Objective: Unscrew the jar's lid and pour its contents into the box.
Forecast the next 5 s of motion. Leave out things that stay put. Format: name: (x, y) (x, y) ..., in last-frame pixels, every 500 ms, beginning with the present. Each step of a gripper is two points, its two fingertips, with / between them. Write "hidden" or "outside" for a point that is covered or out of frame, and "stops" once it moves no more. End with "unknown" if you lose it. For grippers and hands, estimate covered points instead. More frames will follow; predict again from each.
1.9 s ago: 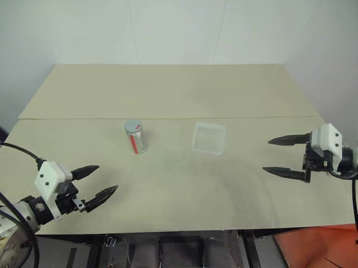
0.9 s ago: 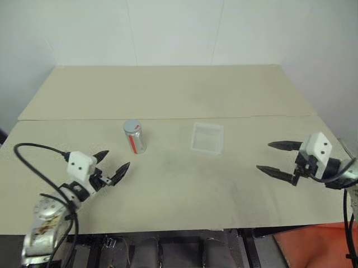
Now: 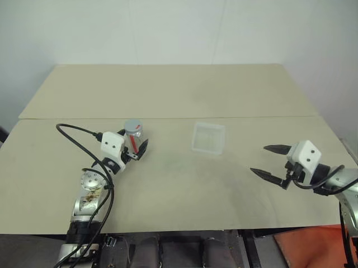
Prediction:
silver jar with red stripe: (135, 138) (135, 138) (136, 137) (140, 134) (165, 132) (184, 134) (188, 134) (190, 133) (189, 136) (190, 148) (190, 153)
gray lid with red arrow: (133, 126) (133, 126) (134, 124) (138, 120) (164, 117) (185, 120) (189, 120) (191, 119) (190, 122) (191, 133) (191, 139)
left gripper: (128, 128)/(148, 139) (128, 131)/(145, 140) (129, 133)/(143, 138) (134, 131)/(146, 135) (158, 129)/(169, 136) (177, 130)/(186, 139) (181, 129)/(189, 139) (184, 129)/(192, 139) (182, 132)/(191, 142) (184, 142)/(192, 154) (183, 146)/(191, 160)
right gripper: (263, 147)/(250, 169) (257, 139)/(245, 162) (254, 137)/(243, 159) (252, 133)/(239, 156) (223, 121)/(206, 142) (203, 114)/(182, 131) (198, 112)/(178, 128) (196, 112)/(180, 124) (194, 114)/(180, 127) (193, 124)/(183, 140) (189, 128)/(186, 150)

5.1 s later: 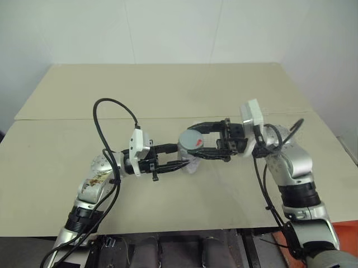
silver jar with red stripe: (190, 154) (187, 152) (193, 147) (198, 143) (199, 139) (199, 137) (200, 138) (196, 149) (201, 158) (202, 156) (200, 154)
gray lid with red arrow: (191, 140) (189, 138) (195, 134) (200, 131) (202, 128) (202, 126) (202, 127) (197, 138) (205, 146) (207, 143) (203, 140)
left gripper: (183, 147)/(190, 161) (181, 145)/(188, 159) (186, 141)/(194, 155) (191, 138)/(199, 150) (192, 134)/(200, 147) (192, 133)/(200, 145) (192, 134)/(201, 145) (190, 145)/(199, 156) (195, 151)/(201, 165) (195, 149)/(202, 163) (194, 147)/(200, 160)
right gripper: (187, 129)/(187, 151) (182, 127)/(187, 150) (192, 122)/(189, 149) (204, 113)/(191, 140) (211, 114)/(190, 131) (209, 116)/(189, 131) (206, 117)/(191, 130) (199, 127)/(188, 145) (202, 135)/(201, 156) (201, 132)/(205, 154) (196, 128)/(201, 153)

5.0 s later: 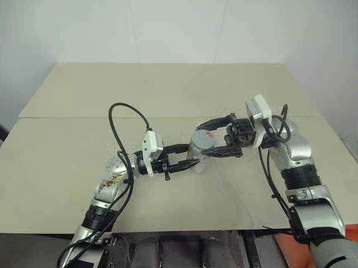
silver jar with red stripe: (200, 154) (203, 149) (204, 143) (205, 138) (204, 138) (203, 137) (201, 138) stops
gray lid with red arrow: (203, 140) (206, 136) (207, 130) (207, 126) (206, 125) (206, 125) (203, 125) stops
left gripper: (194, 147)/(200, 160) (196, 143)/(204, 156) (197, 137)/(205, 149) (197, 134)/(206, 145) (197, 133)/(205, 145) (196, 133)/(205, 145) (194, 134)/(203, 145) stops
right gripper: (196, 128)/(201, 153) (202, 119)/(199, 146) (209, 111)/(196, 134) (211, 110)/(195, 131) (212, 112)/(195, 131) (214, 114)/(196, 132) (221, 118)/(204, 138) (216, 117)/(200, 139) (206, 107)/(189, 127) (210, 109)/(193, 130) (218, 112)/(200, 133)

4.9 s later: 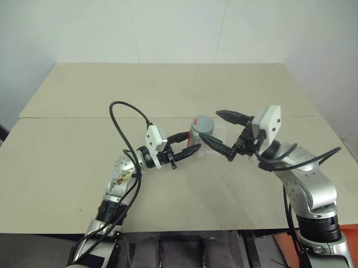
silver jar with red stripe: (200, 138) (199, 137) (200, 138) (201, 139) (201, 140) (200, 143) (200, 151) (197, 151) (188, 140) (180, 128) (181, 118)
gray lid with red arrow: (202, 125) (200, 124) (202, 125) (202, 126) (203, 127) (202, 131) (205, 132) (214, 139) (231, 153) (247, 167) (249, 168)
left gripper: (193, 133)/(201, 145) (191, 133)/(200, 144) (193, 133)/(201, 145) (193, 135)/(202, 146) (194, 136)/(202, 147) (193, 139)/(201, 151) (193, 146)/(200, 159) (190, 145)/(197, 159) (182, 135)/(189, 147) (174, 125)/(181, 136) (176, 113)/(180, 126)
right gripper: (215, 112)/(198, 133) (227, 112)/(210, 131) (215, 116)/(200, 139) (206, 113)/(192, 135) (202, 115)/(191, 133) (200, 119)/(191, 137) (200, 120)/(195, 141) (211, 127)/(205, 147) (233, 143)/(221, 157) (256, 160)/(236, 166) (252, 141)/(232, 155)

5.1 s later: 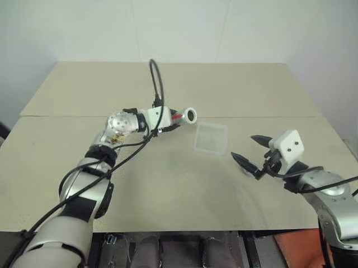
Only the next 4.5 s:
silver jar with red stripe: (182, 117) (195, 108) (204, 104) (205, 95) (178, 99) (167, 125) (168, 134) (168, 137) (168, 139) (169, 140)
left gripper: (177, 112)/(181, 125) (192, 99)/(196, 102) (202, 98)/(207, 100) (204, 94)/(209, 93) (171, 96)/(181, 103) (160, 124)/(171, 127) (158, 135)/(169, 141) (140, 145)/(150, 160) (122, 156)/(131, 180) (119, 161)/(127, 189)
right gripper: (251, 137)/(231, 152) (252, 154)/(232, 170) (253, 154)/(233, 169) (255, 154)/(234, 169) (252, 153)/(232, 169) (249, 155)/(230, 170) (252, 155)/(234, 172) (273, 162)/(257, 184) (294, 169)/(281, 196) (303, 170)/(291, 200)

